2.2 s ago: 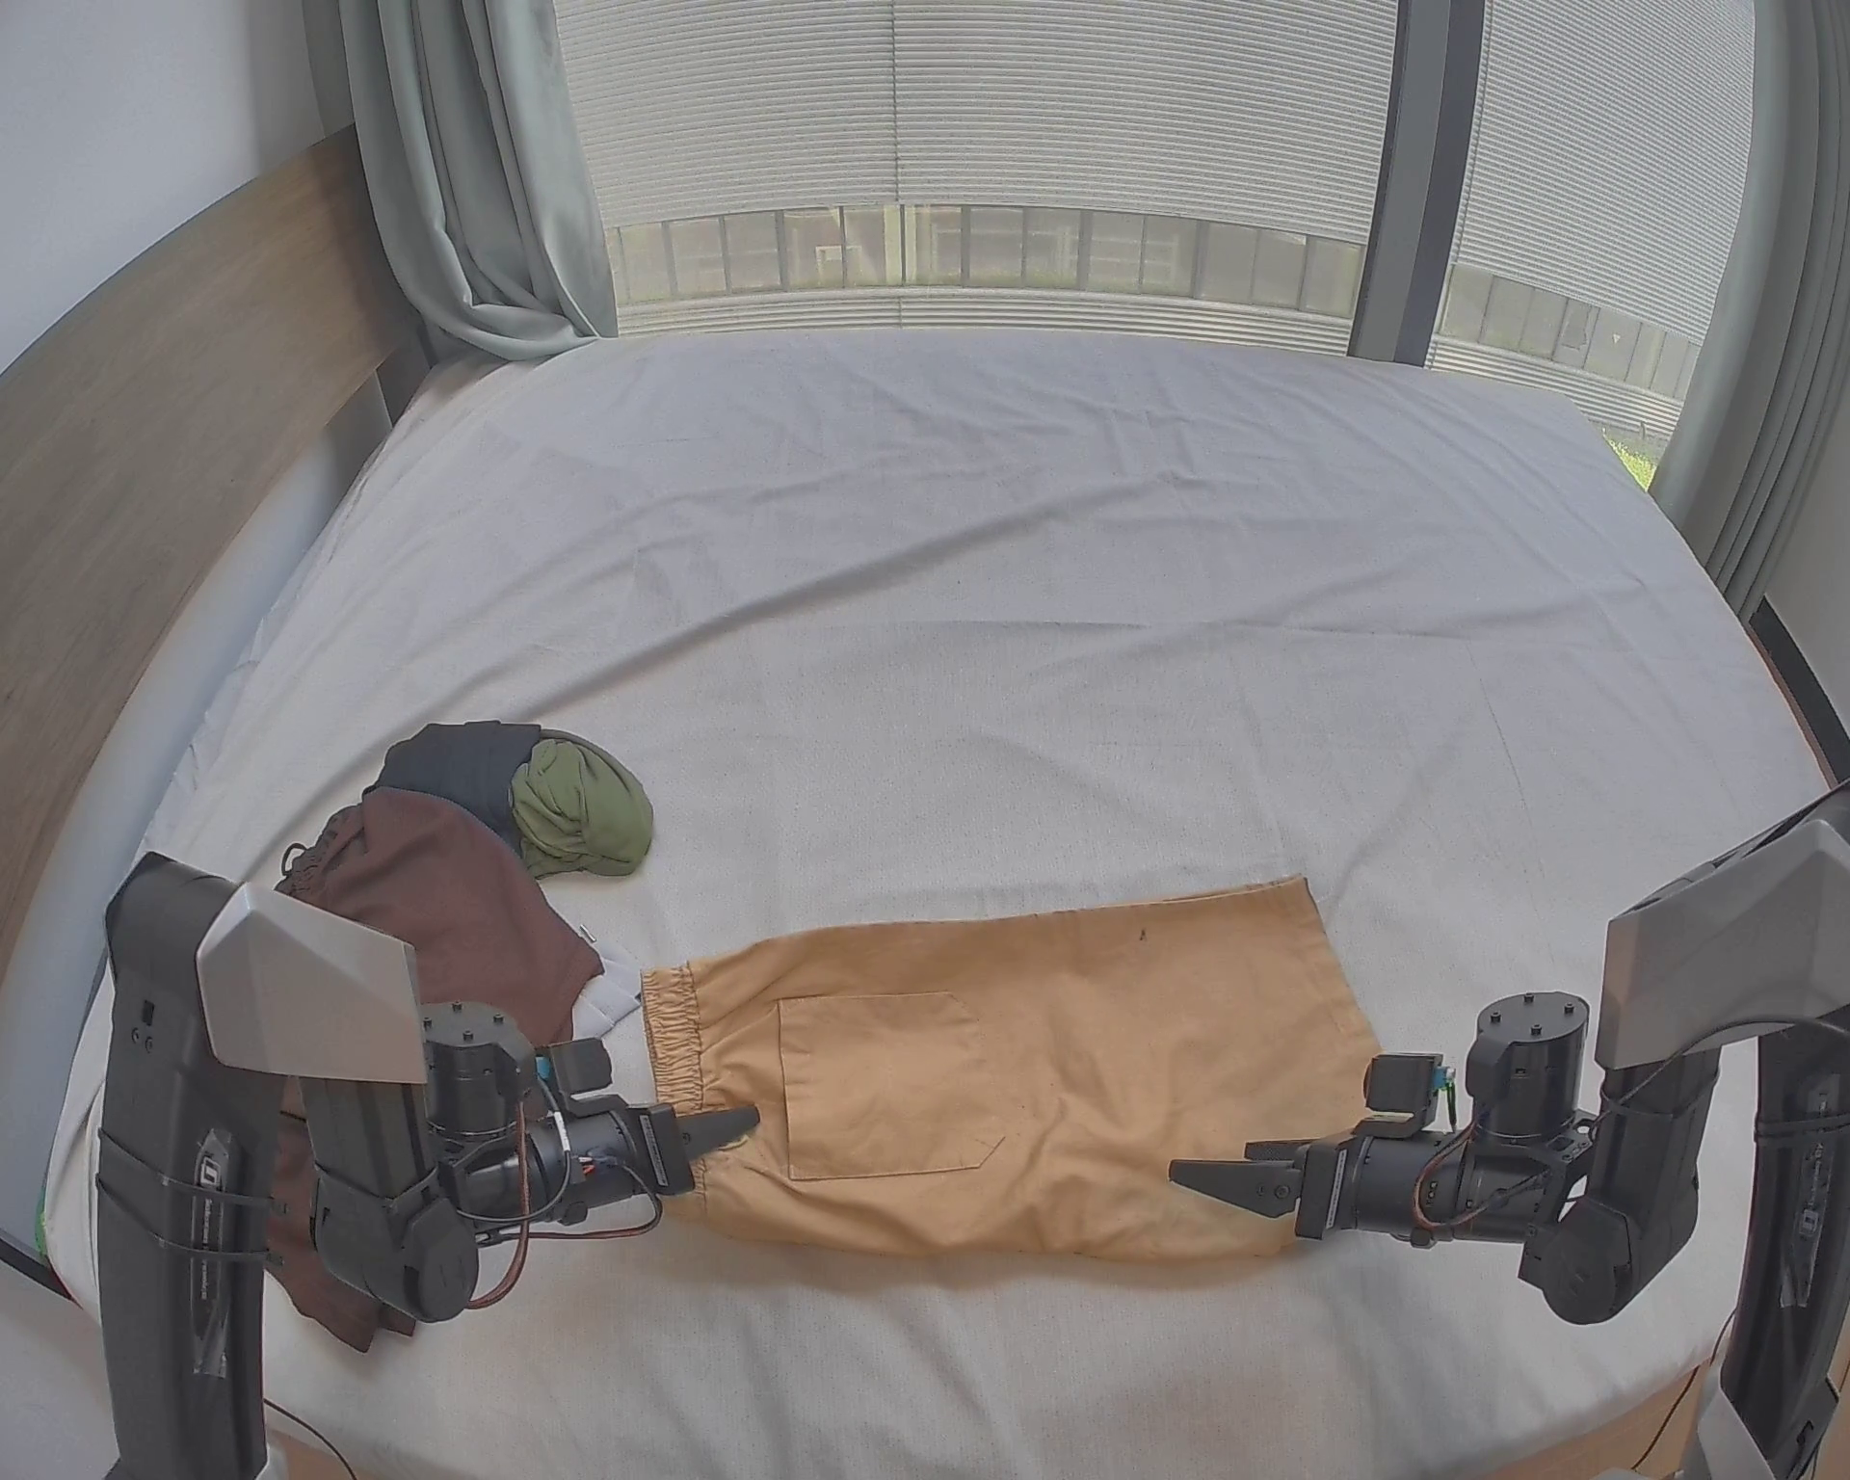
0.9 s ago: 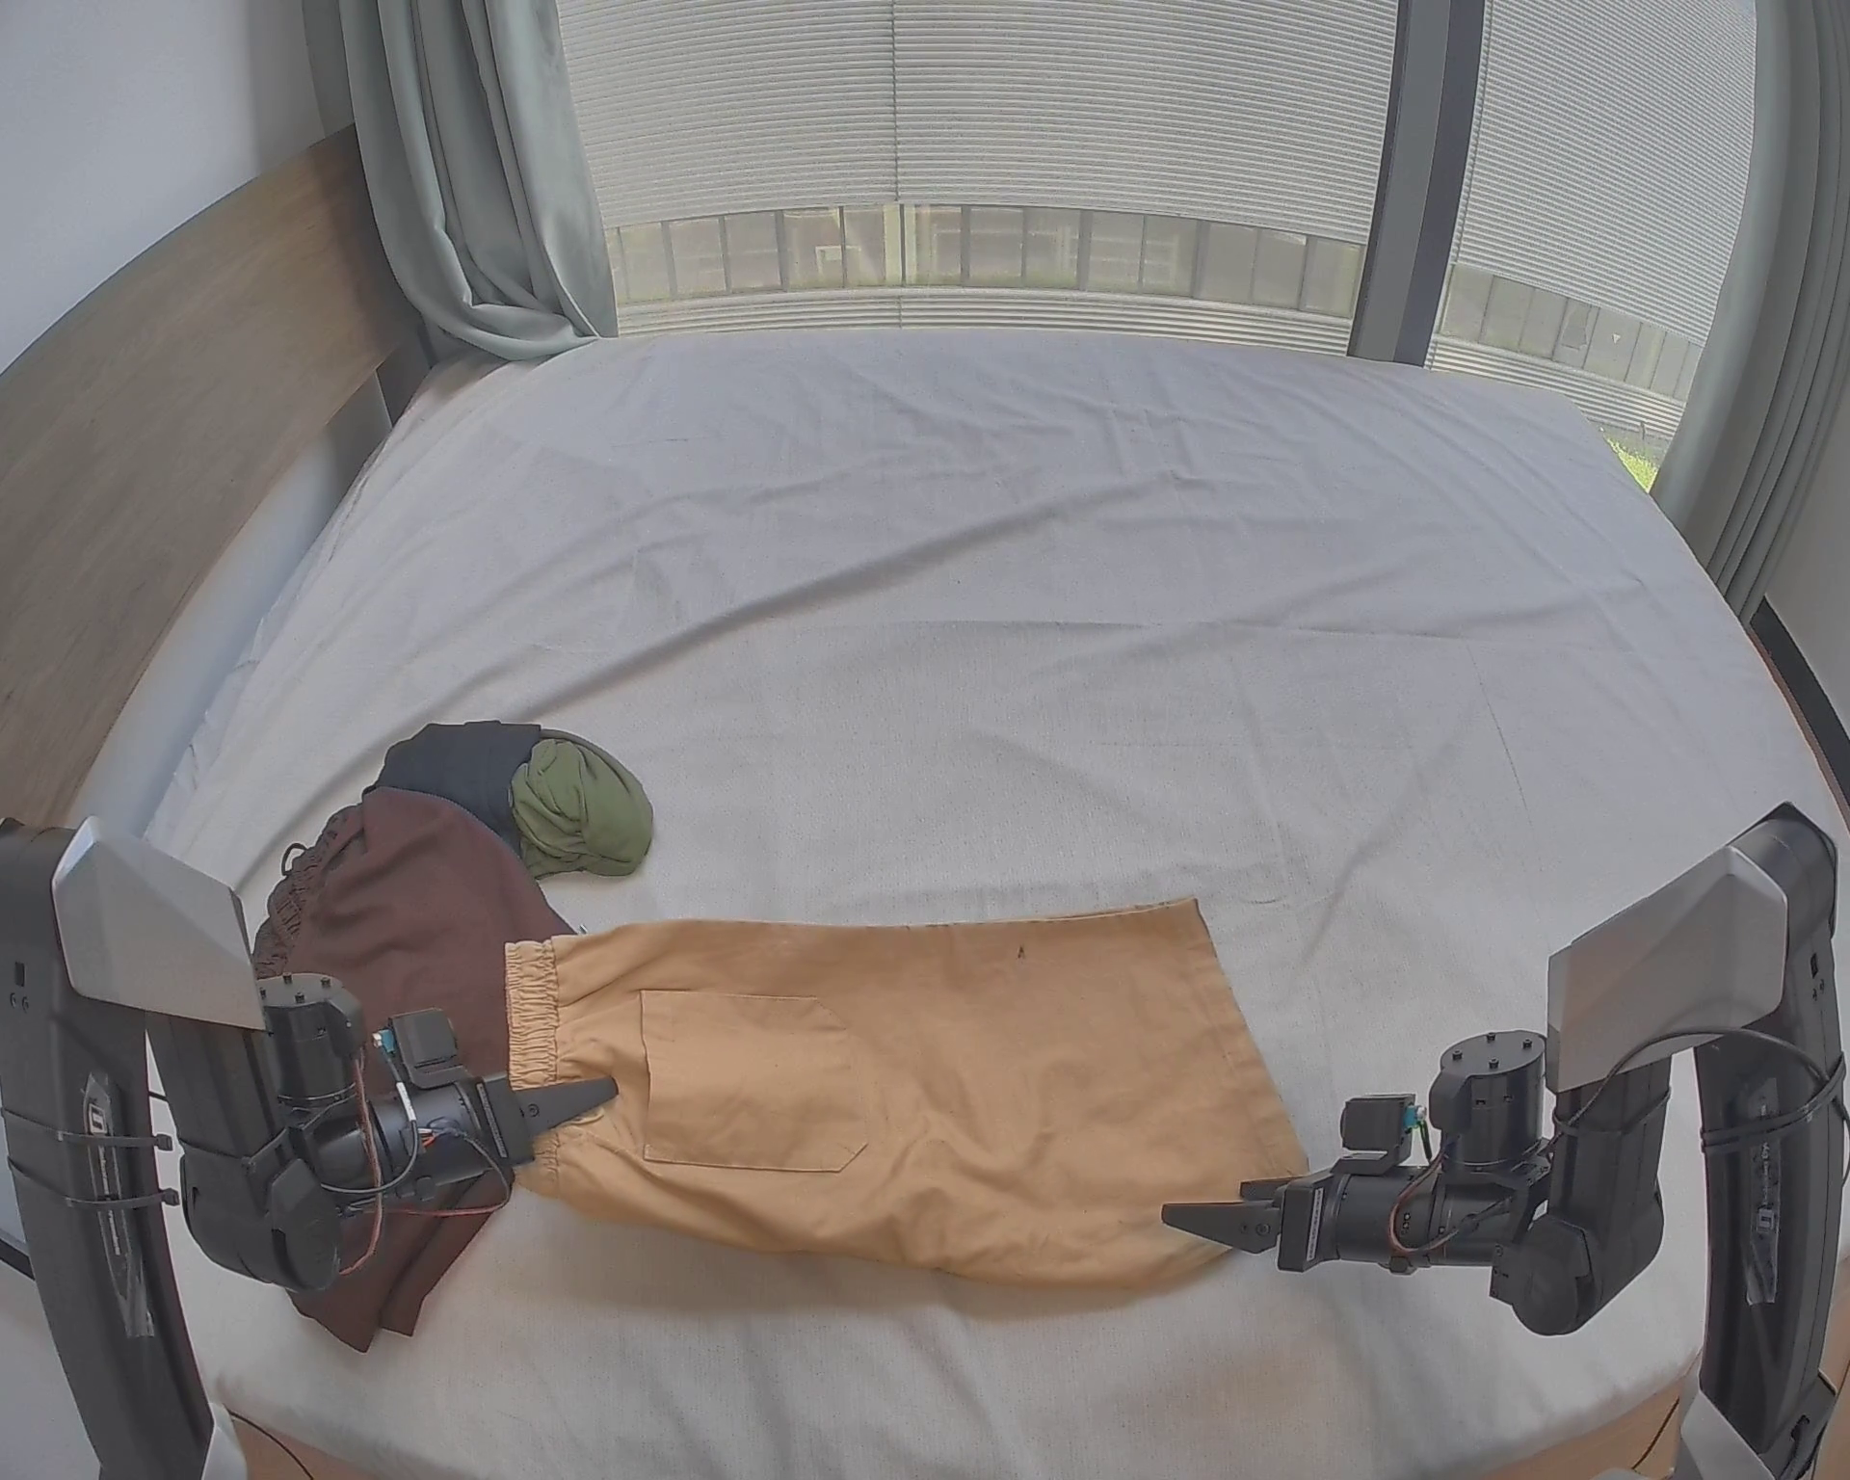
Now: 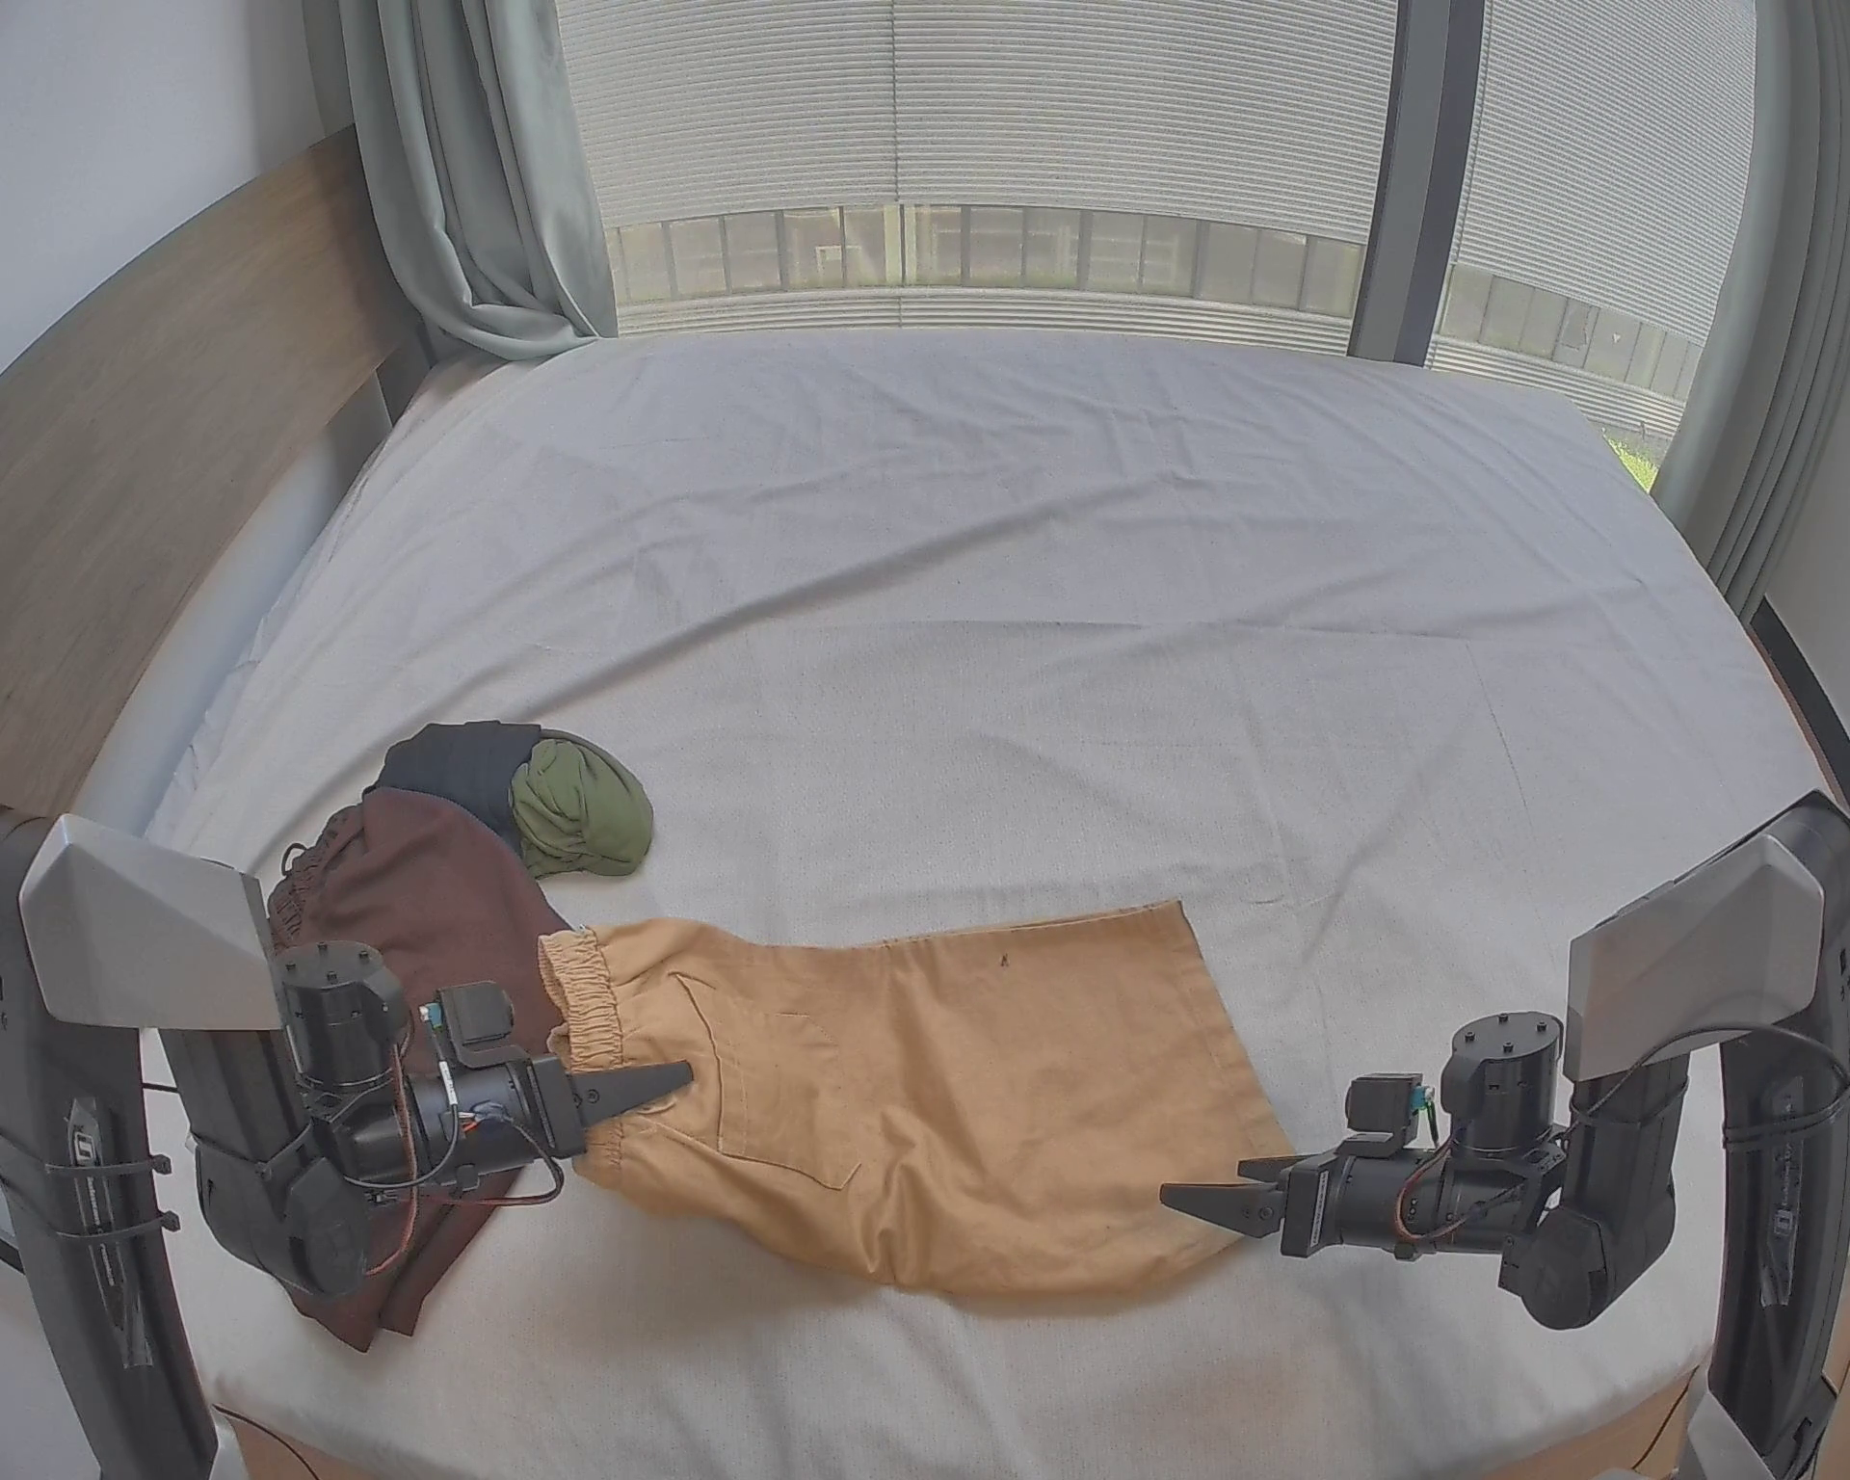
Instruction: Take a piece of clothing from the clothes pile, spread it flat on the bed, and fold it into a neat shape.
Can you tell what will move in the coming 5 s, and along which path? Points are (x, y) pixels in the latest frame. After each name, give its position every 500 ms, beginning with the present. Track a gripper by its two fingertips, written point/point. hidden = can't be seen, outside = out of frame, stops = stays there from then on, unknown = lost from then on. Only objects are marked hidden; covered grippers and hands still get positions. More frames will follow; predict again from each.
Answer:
tan shorts: (934, 1095) (959, 1092) (979, 1090) (1007, 1091) (1041, 1093) (1061, 1095) (1069, 1101) stops
robot's left gripper: (686, 1069)/(693, 1068) (771, 1038)/(779, 1038) (814, 1043)/(822, 1042) (885, 1035)/(894, 1034) (959, 1043)/(968, 1041) (1037, 1052)/(1046, 1049) (1057, 1072)/(1066, 1070) (1021, 1077)/(1089, 1060) (992, 1061)/(1061, 1049) (917, 1035)/(985, 1020) (681, 1000)/(720, 974)
robot's right gripper: (1168, 1184)/(1245, 1159) (1170, 1173)/(1247, 1147) (1174, 1155)/(1250, 1130) (1195, 1101)/(1268, 1088) (1217, 1059)/(1287, 1053) (1240, 1024)/(1311, 1024) (1247, 1015)/(1317, 1017) (1246, 1018)/(1317, 1020) (1246, 1022)/(1317, 1024) (1242, 1028)/(1313, 1028) (1229, 1046)/(1304, 1043)

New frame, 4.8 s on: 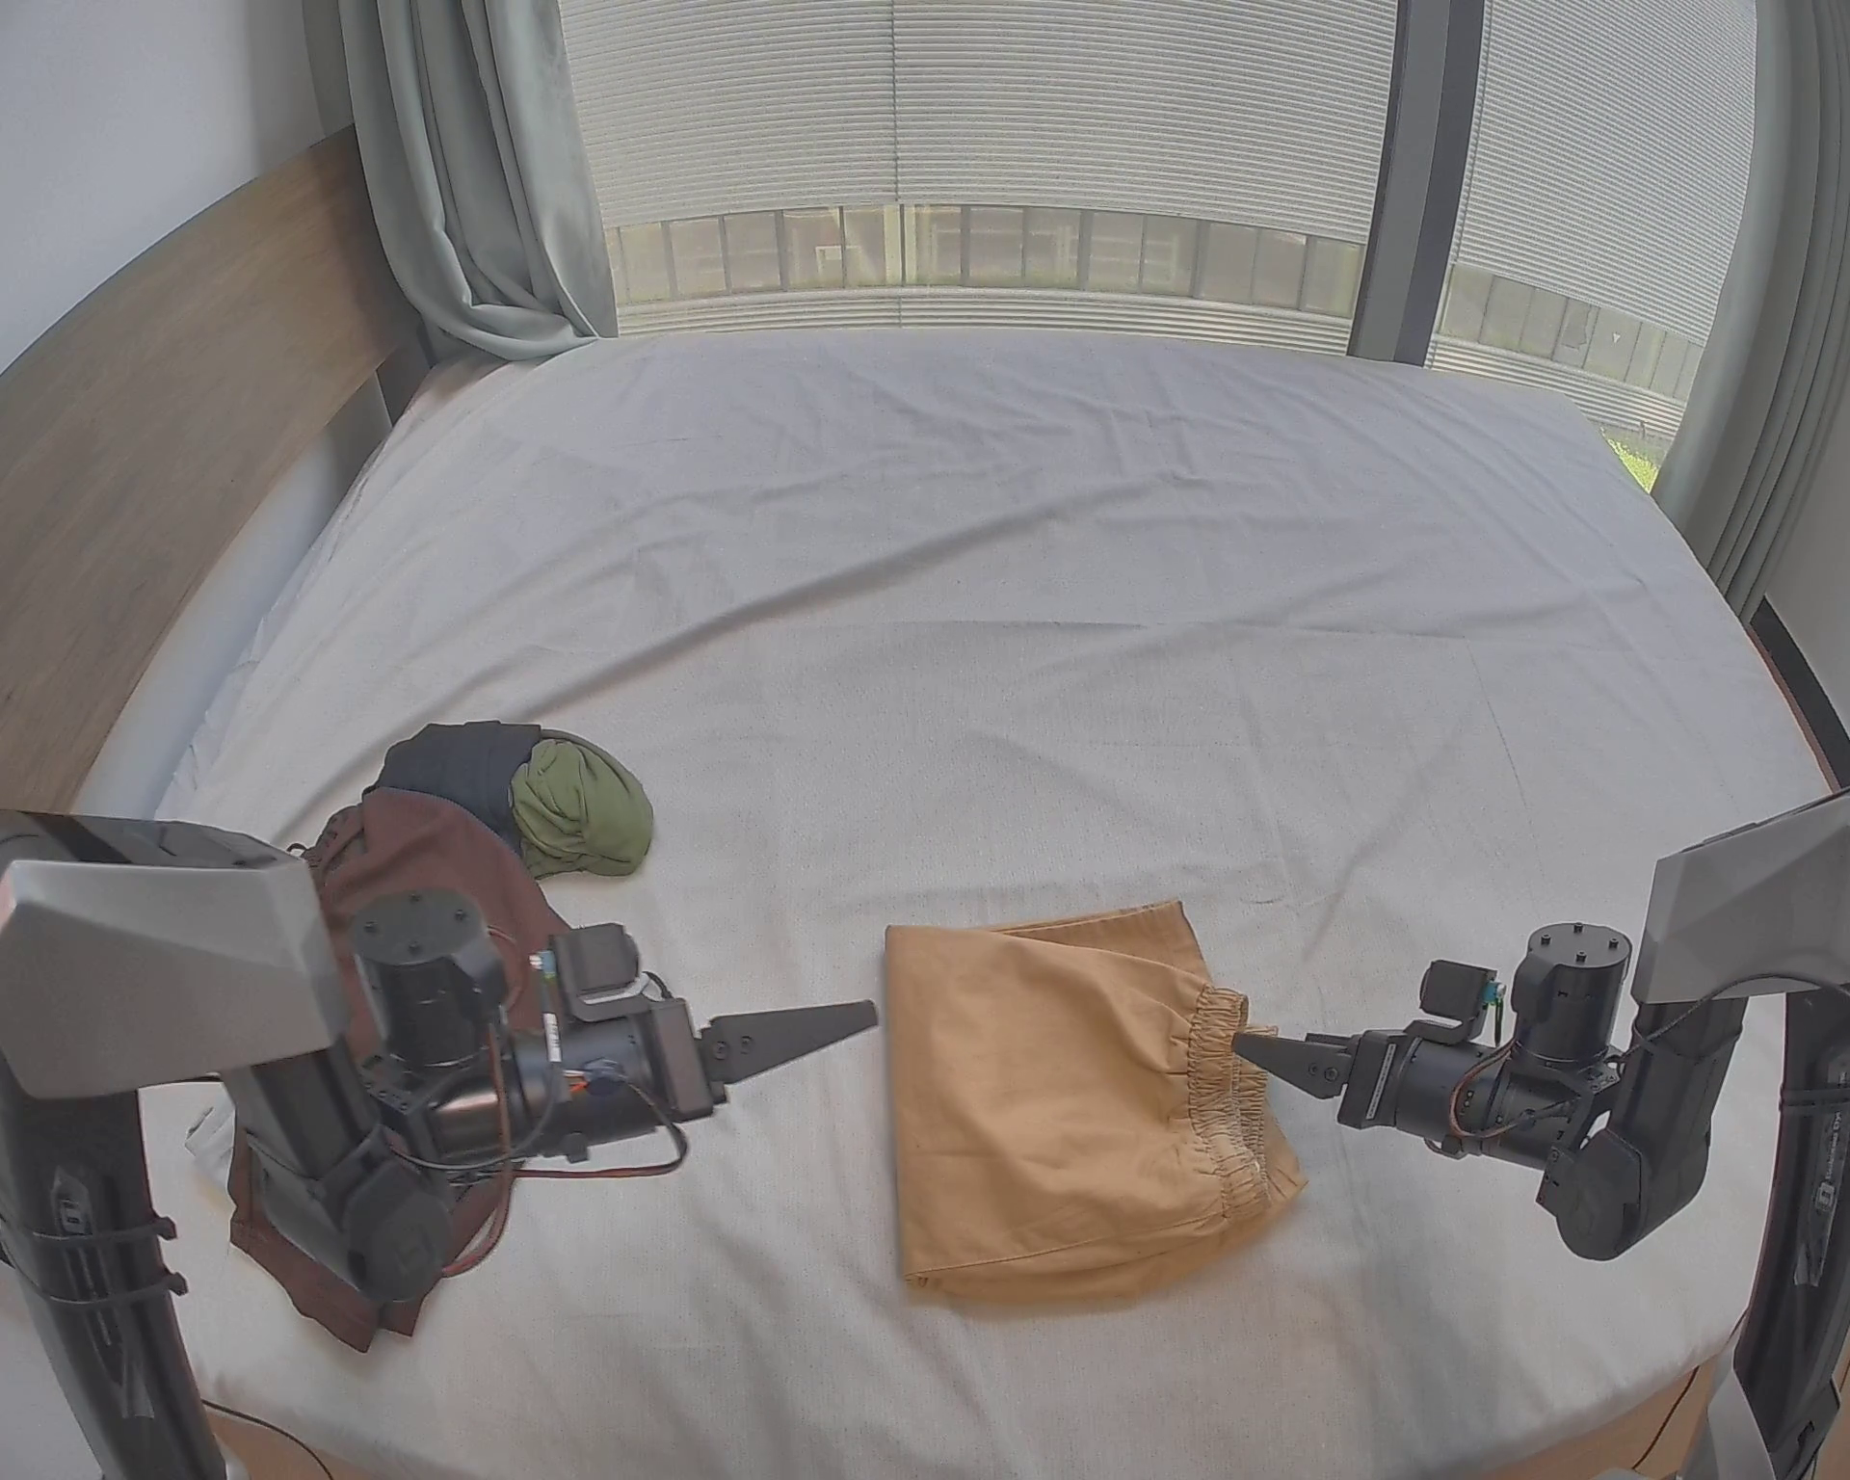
tan shorts: (1072, 1107) (1075, 1107) (1075, 1107) (1075, 1107) (1075, 1107) (1074, 1106) (1072, 1106) (1070, 1105) (1068, 1094) (1066, 1077) (1060, 1049)
robot's left gripper: (786, 1024)/(839, 1006) (611, 974)/(654, 973) (550, 994)/(625, 1073) (554, 1053)/(628, 1132) (562, 1061)/(637, 1142) (569, 1076)/(643, 1160) (576, 1085)/(650, 1169) (582, 1091)/(656, 1175) (582, 1089)/(656, 1172) (588, 1092)/(661, 1178) (598, 1103)/(672, 1190)
robot's right gripper: (1239, 1035)/(1311, 1034) (1217, 1061)/(1295, 1055) (1222, 1072)/(1301, 1063) (1236, 1115)/(1318, 1097) (1223, 1150)/(1305, 1132) (1170, 1190)/(1251, 1174) (1156, 1179)/(1237, 1165) (1188, 1176)/(1209, 1173) (1178, 1156)/(1199, 1152) (1159, 1099)/(1179, 1093) (1153, 1028)/(1171, 1021)

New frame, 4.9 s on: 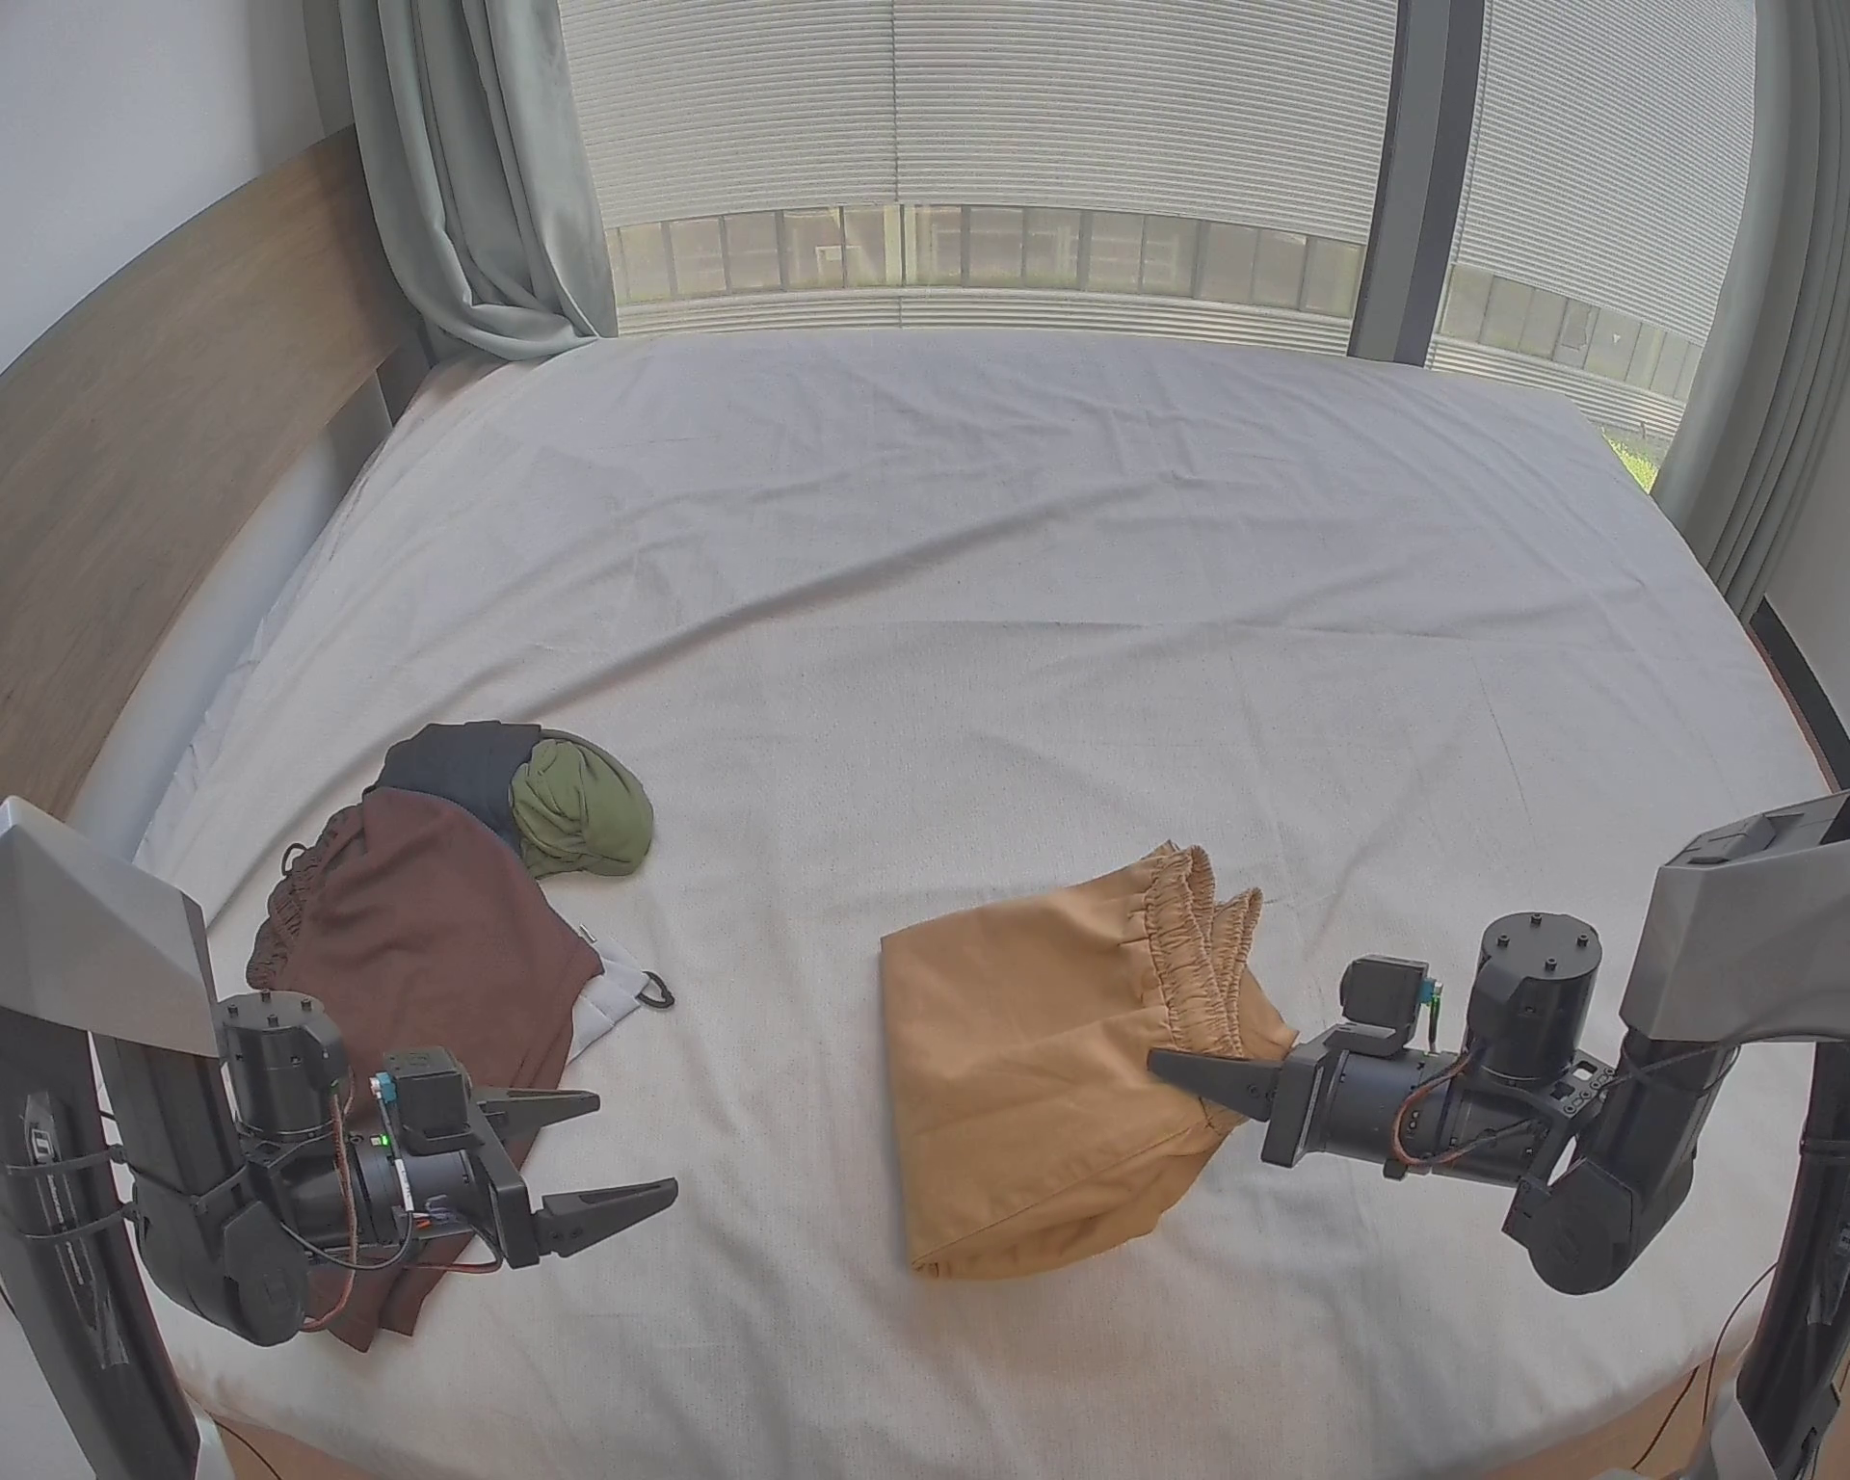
tan shorts: (1064, 1064) (1046, 989) (1028, 915) (1010, 830) (1006, 814) (1001, 787) (986, 783) (969, 786) (978, 798) (994, 812) (1009, 827)
robot's left gripper: (597, 1101)/(670, 1187) (604, 1104)/(676, 1192) (610, 1114)/(682, 1201) (609, 1113)/(681, 1199) (607, 1116)/(679, 1202) (609, 1120)/(681, 1205) (609, 1128)/(681, 1213) stops
robot's right gripper: (1155, 1046)/(1174, 1038) (1123, 947)/(1140, 943) (1080, 839)/(1098, 838) (1058, 719)/(1076, 723) (1051, 718)/(1069, 723) (1048, 682)/(1066, 688) (1025, 583)/(1044, 591) (1027, 704)/(1046, 712) (1091, 797)/(1110, 806) (1099, 812)/(1119, 821) (1075, 858)/(1160, 873)

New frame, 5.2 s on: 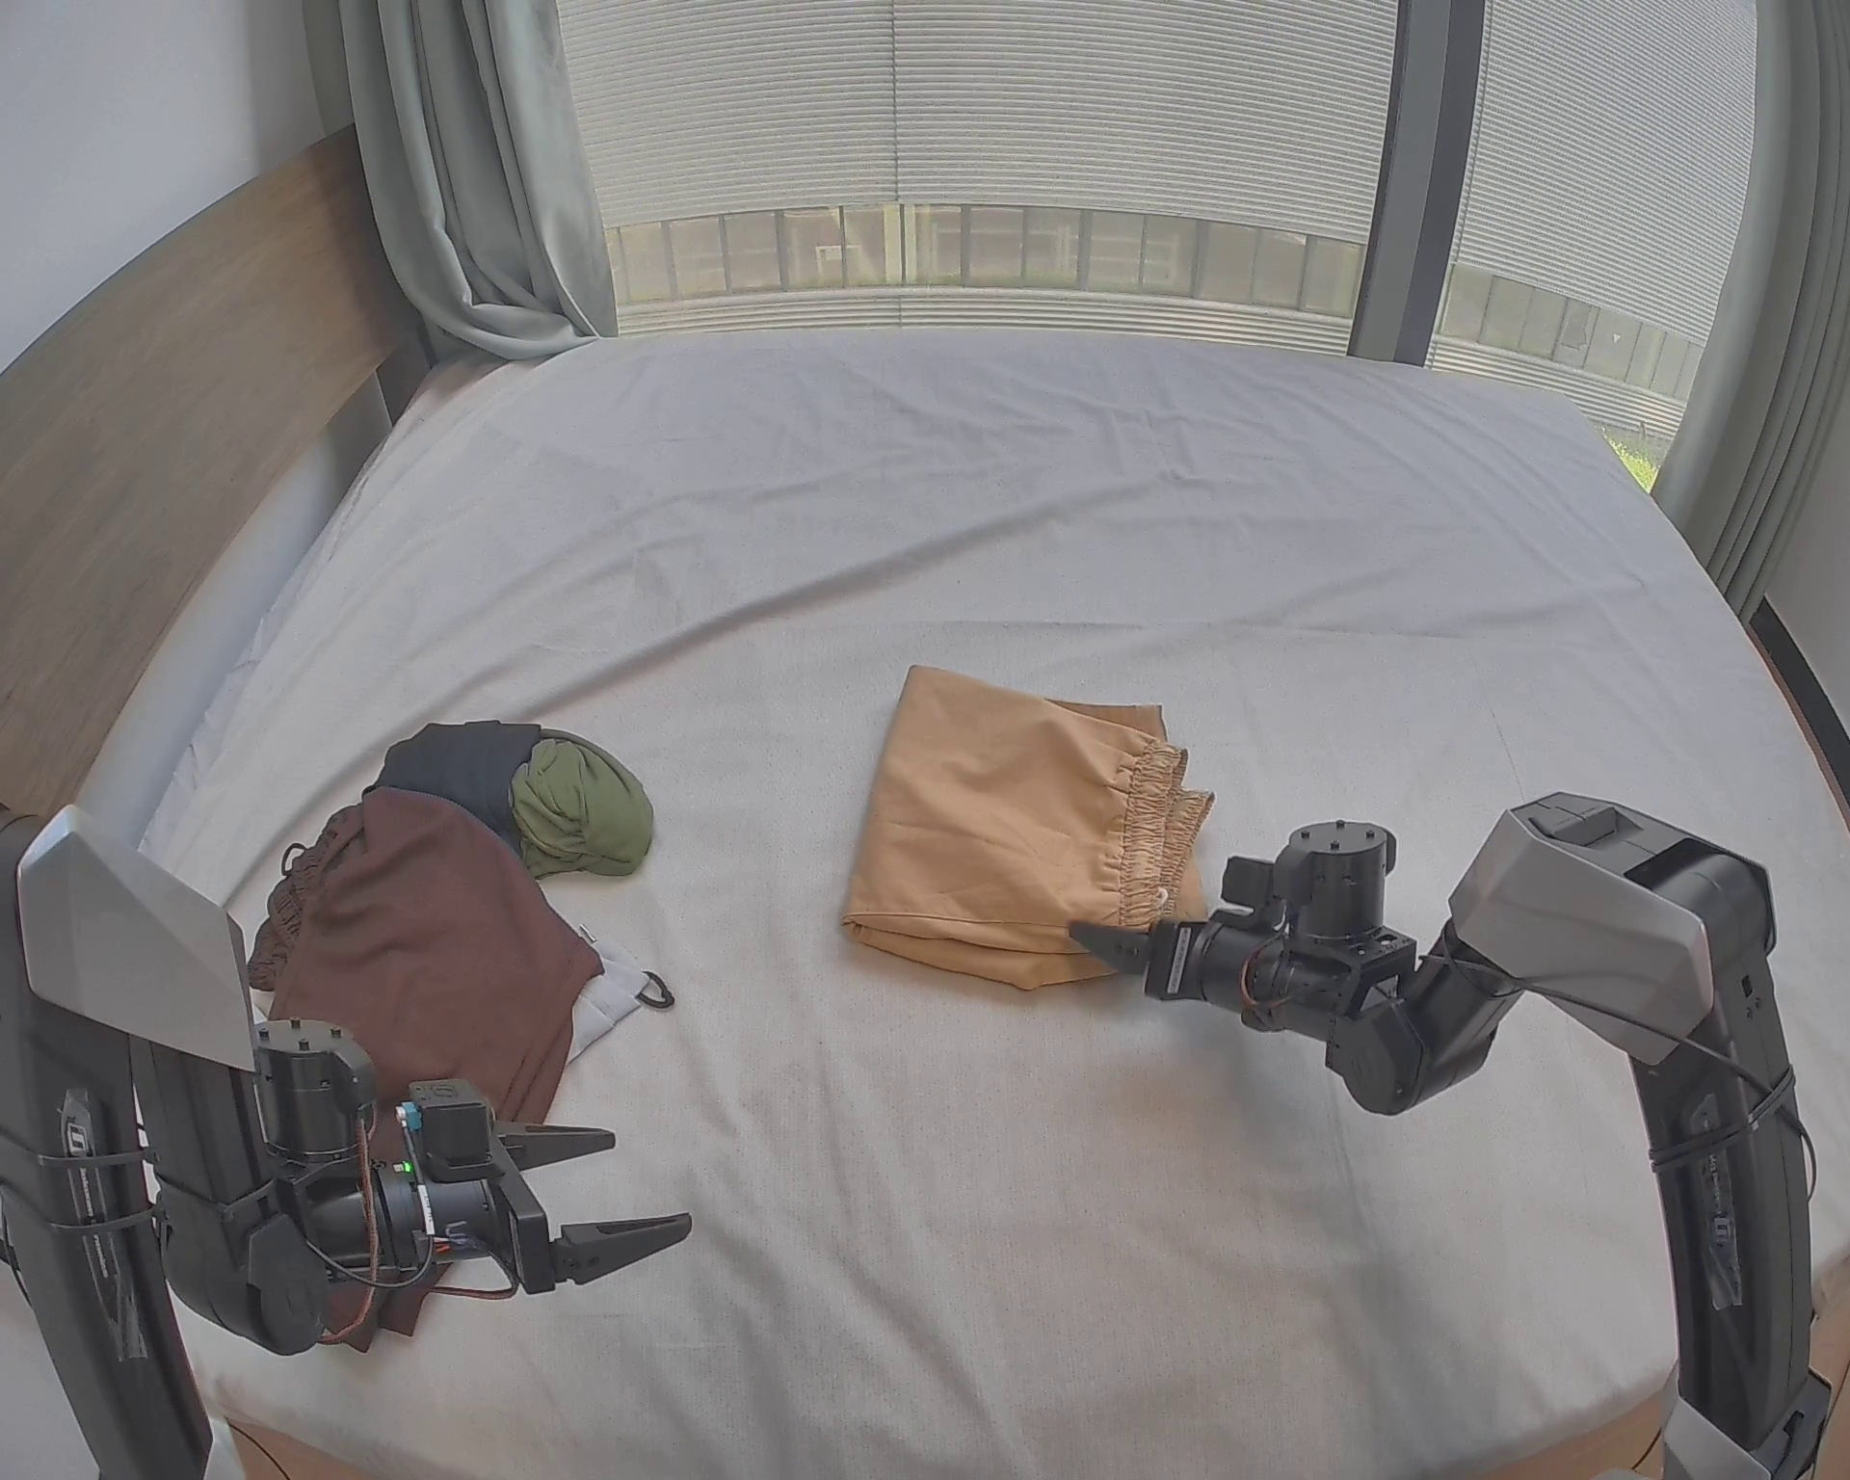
robot's left gripper: (612, 1138)/(684, 1221) (611, 1134)/(683, 1218) (611, 1134)/(683, 1217) (612, 1136)/(684, 1219) (615, 1142)/(686, 1224) (618, 1135)/(689, 1219) (637, 1027)/(710, 1148) (584, 999)/(664, 1197) (485, 1077)/(570, 1295) (349, 1216)/(443, 1449) (258, 1315)/outside
robot's right gripper: (1077, 943)/(1168, 942) (953, 1060)/(1054, 1031) (889, 888)/(989, 879) (1002, 758)/(1084, 776) (1074, 841)/(1153, 858) (1083, 794)/(1165, 813) (1245, 741)/(1343, 719) (1519, 768)/(1609, 719) (1683, 811)/(1766, 750) (1790, 906)/outside (1800, 1123)/outside

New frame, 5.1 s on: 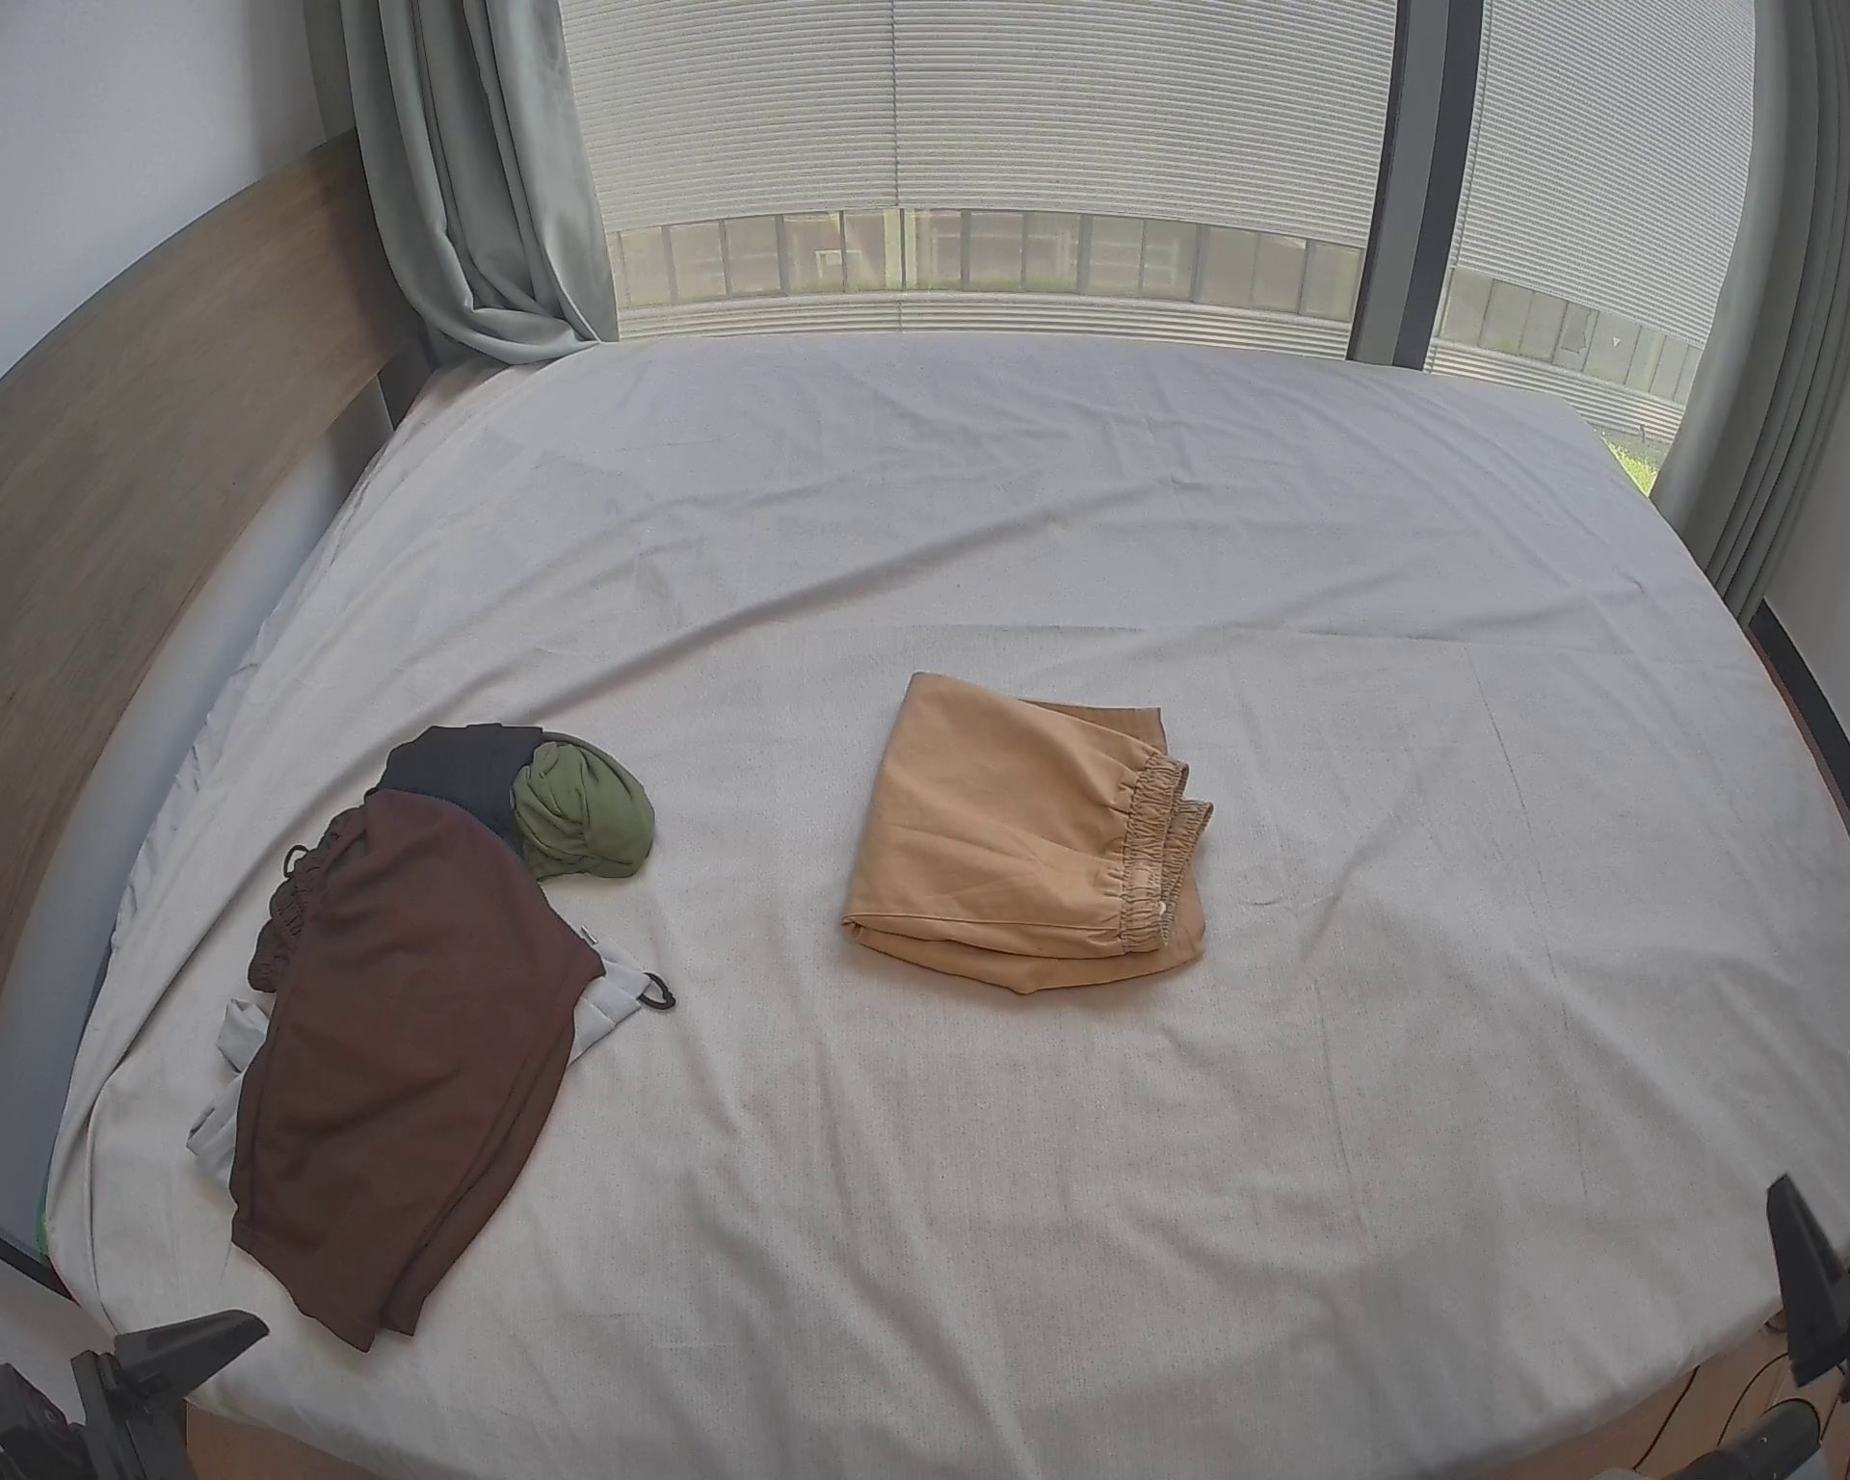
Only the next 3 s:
robot's left gripper: (251, 1322)/outside (249, 1349)/outside (170, 1277)/(303, 1435) (89, 1237)/(223, 1322) stops
robot's right gripper: (1783, 1184)/outside (1761, 1335)/(1822, 1155) (1790, 1188)/outside (1768, 1211)/outside (1753, 1225)/(1848, 1165) stops

